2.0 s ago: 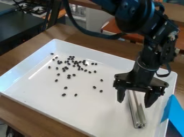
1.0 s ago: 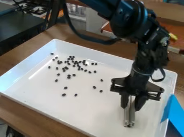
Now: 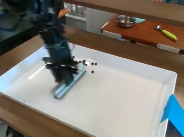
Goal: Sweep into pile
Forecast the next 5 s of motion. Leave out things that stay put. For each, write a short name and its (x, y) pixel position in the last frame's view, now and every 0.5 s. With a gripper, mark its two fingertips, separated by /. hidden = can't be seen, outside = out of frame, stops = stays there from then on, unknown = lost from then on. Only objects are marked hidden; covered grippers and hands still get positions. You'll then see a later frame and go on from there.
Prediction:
silver metal bar: (70, 82) (72, 80) (73, 78) (86, 78) (106, 80) (121, 81) (110, 78) (91, 73) (72, 67) (68, 67) (64, 68)
black beans: (68, 66) (67, 66) (66, 66) (66, 66) (66, 66) (66, 66) (66, 66) (64, 65) (58, 63) (53, 62) (48, 62)
black robot gripper: (60, 82)/(68, 85) (61, 81)/(69, 83) (63, 80)/(71, 82) (76, 80)/(86, 82) (99, 82)/(109, 84) (115, 84)/(126, 85) (103, 81)/(113, 82) (83, 73)/(91, 75) (64, 67)/(72, 68) (60, 68)/(68, 69) (55, 69)/(63, 70)

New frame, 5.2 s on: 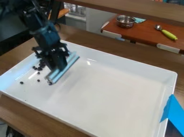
silver metal bar: (62, 68) (51, 67) (40, 65) (55, 62) (92, 68) (120, 78) (135, 85) (150, 91) (159, 102) (157, 121) (157, 130)
black beans: (46, 62) (45, 62) (44, 61) (45, 62) (45, 62) (47, 63) (49, 63) (51, 64) stops
white tray: (94, 88) (94, 88) (95, 88) (95, 88) (95, 88) (96, 89) (99, 90) (101, 91) (103, 91) stops
black robot gripper: (53, 70)/(62, 71) (43, 68)/(51, 69) (32, 66)/(40, 67) (46, 63)/(54, 64) (83, 71)/(92, 70) (112, 82)/(123, 80) (128, 89)/(140, 87) (144, 96)/(158, 94) (153, 107)/(168, 107) (150, 126)/(166, 129) (150, 135)/(165, 136)

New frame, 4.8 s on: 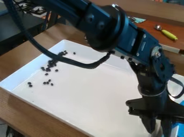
silver metal bar: (158, 128) (155, 133) (145, 132) (114, 113) (89, 94) (85, 86) (93, 85) (101, 85) (73, 73) (56, 66) (68, 69)
black beans: (53, 64) (53, 64) (51, 62) (49, 61) (49, 61) (52, 59) (58, 56) (63, 53) stops
white tray: (103, 91) (103, 91) (101, 90) (97, 89) (97, 88) (98, 86) (101, 85) (104, 84) stops
black robot gripper: (151, 133)/(167, 136) (148, 136)/(163, 136) (138, 136)/(152, 136) (105, 115)/(117, 119) (78, 94)/(88, 98) (75, 86)/(84, 89) (84, 86)/(93, 89) (93, 86)/(103, 88) (64, 74)/(73, 76) (47, 67)/(55, 69) (58, 71)/(66, 73)

